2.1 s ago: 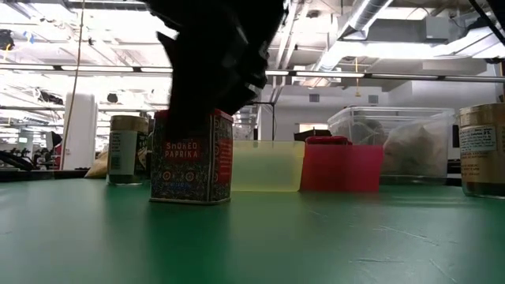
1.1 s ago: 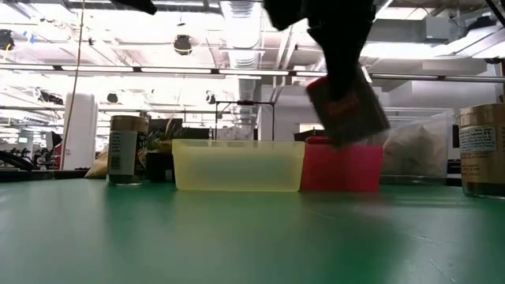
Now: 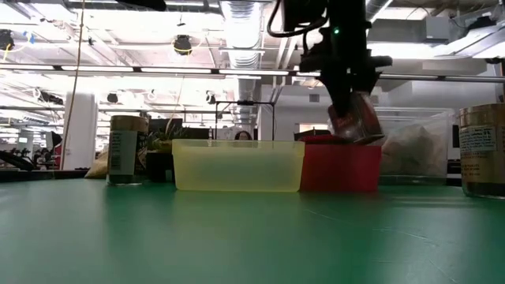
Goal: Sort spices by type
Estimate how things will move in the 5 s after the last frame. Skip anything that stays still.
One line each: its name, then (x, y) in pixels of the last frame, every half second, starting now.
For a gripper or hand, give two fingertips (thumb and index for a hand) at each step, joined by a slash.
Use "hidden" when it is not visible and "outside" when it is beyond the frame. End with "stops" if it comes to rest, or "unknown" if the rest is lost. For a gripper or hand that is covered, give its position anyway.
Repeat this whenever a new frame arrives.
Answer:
smoked paprika tin with red lid: (356, 118) (356, 138) (355, 145) (355, 155) stops
robot's left gripper: (163, 4)/outside (164, 2)/outside (160, 8)/outside (158, 10)/outside (163, 8)/outside (161, 10)/outside (142, 28)/(111, 11) (137, 74)/(120, 62) (115, 67)/(90, 41) outside outside
robot's right gripper: (343, 117)/(360, 113) (337, 134)/(357, 130) (337, 136)/(364, 130) (338, 113)/(364, 110) (350, 141)/(371, 136) (346, 127)/(366, 122) (349, 112)/(367, 109) (301, 69)/(315, 73) (253, 24)/(265, 38) (254, 24)/(270, 38) outside/(283, 17)

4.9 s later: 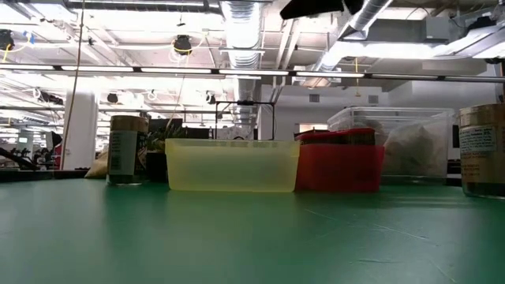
glass herb jar with gold lid: hidden hidden hidden hidden (19, 103) (101, 82) (201, 72) (212, 114) (211, 140) (212, 149) (212, 149)
robot's left gripper: outside outside outside outside outside (131, 62)/(82, 43) (209, 67)/(192, 55) (218, 105)/(208, 96) (215, 131)/(200, 126) (210, 114)/(195, 110) (165, 113)/(147, 109)
robot's right gripper: outside/(281, 19) (263, 5)/(281, 25) (264, 5)/(282, 25) (264, 5)/(282, 25) (264, 4)/(282, 25) (289, 31)/(304, 44) (321, 32)/(333, 45) (330, 44)/(343, 55) (337, 35)/(347, 48) stops

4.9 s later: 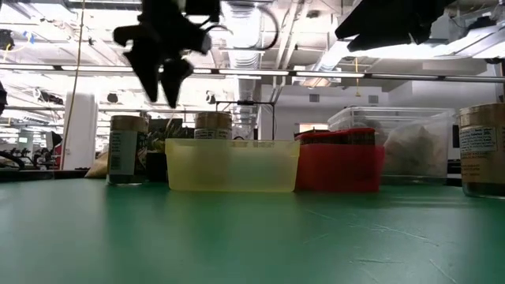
glass herb jar with gold lid: (212, 149) (212, 149) (212, 149) (212, 149) (212, 149) (212, 149) (200, 149) stops
glass herb jar with gold lid: (128, 150) (128, 150) (128, 150) (142, 120) (195, 68) (258, 80) (240, 141) (243, 150) stops
robot's left gripper: (170, 109)/(151, 104) (145, 124)/(128, 120) (139, 142)/(120, 140) (145, 123)/(130, 117) (191, 45)/(170, 14) (262, 78)/(256, 68) (248, 130)/(237, 130) (256, 90)/(247, 85) (198, 55)/(180, 41) (181, 35)/(152, 16) (180, 36)/(151, 18)
robot's right gripper: (334, 36)/(346, 49) (334, 35)/(345, 49) (333, 33)/(345, 48) (333, 33)/(345, 48) (330, 38)/(342, 51) (330, 39)/(343, 52) (333, 40)/(345, 52) (335, 39)/(347, 52) (354, 45)/(367, 56) (413, 94)/(425, 100) (475, 125)/(491, 126)

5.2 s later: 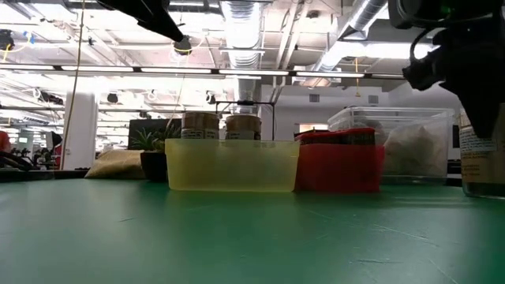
glass herb jar with gold lid: (488, 151) (466, 141) (365, 100) (267, 79) (271, 116) (269, 145) (266, 149) stops
jar of orange-brown spice: hidden hidden hidden hidden hidden hidden hidden hidden hidden (11, 82) (128, 56)
robot's left gripper: (180, 36)/(150, 19) (179, 39)/(152, 22) (181, 38)/(156, 21) (165, 48)/(133, 25) (163, 55)/(129, 35) (135, 58)/(91, 31) outside outside outside outside (173, 50)/(157, 36)
robot's right gripper: (485, 140)/(502, 138) (476, 134)/(492, 140) (360, 92)/(366, 107) (277, 85)/(277, 86) (266, 101)/(265, 101) (278, 145)/(279, 142) (266, 75)/(275, 79) (260, 53)/(277, 57) (280, 45)/(300, 51) (285, 45)/(303, 49) (315, 48)/(330, 50)

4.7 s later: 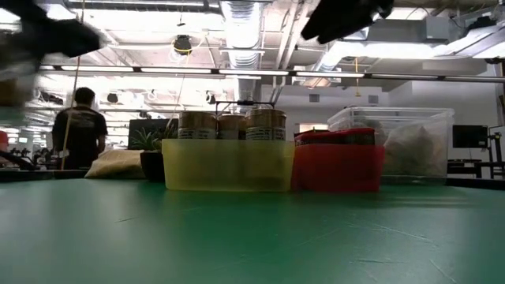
jar of orange-brown spice: (11, 82) (205, 38) (221, 98) hidden hidden hidden hidden hidden hidden hidden hidden
robot's left gripper: (20, 93)/outside (210, 48)/(203, 37) (224, 106)/(227, 103) (234, 137)/(237, 136) (229, 157)/(231, 157) (229, 147)/(232, 147) (246, 125)/(246, 129) (244, 137)/(241, 139) (251, 123)/(254, 122) (254, 130)/(255, 126) (249, 161)/(249, 160)
robot's right gripper: (301, 41)/(317, 45) (335, 51)/(349, 56) (335, 46)/(351, 54) (335, 51)/(350, 55) (356, 49)/(367, 51) (365, 40)/(375, 46) (367, 35)/(378, 42) (364, 38)/(377, 48) outside/(350, 11) (318, 4)/(335, 31) outside/(330, 30)

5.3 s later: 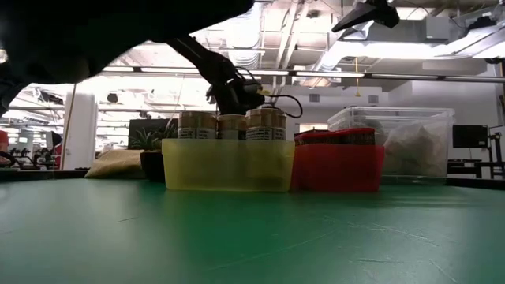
human hand: (69, 76)/(36, 71) (89, 57)/(52, 45) (108, 38)/(68, 20) (142, 19)/(110, 5) (157, 25)/(122, 8) (171, 48)/(127, 22) (136, 105)/(56, 37) (117, 94)/(52, 30) (112, 67)/(69, 39) outside outside
robot's left gripper: (250, 168)/(249, 169) (247, 170)/(246, 172) (248, 166)/(248, 167) (252, 153)/(251, 155) (247, 155)/(242, 158) (253, 154)/(247, 158) (247, 173)/(241, 177) (244, 173)/(241, 176) (247, 157)/(248, 159) (228, 155)/(238, 155) (226, 155)/(233, 158)
robot's right gripper: (313, 0)/(331, 31) (313, 0)/(331, 31) (313, 0)/(331, 31) outside/(332, 28) outside/(333, 13) outside/(336, 6) outside/(336, 5) outside/(336, 6) outside/(336, 5) outside outside

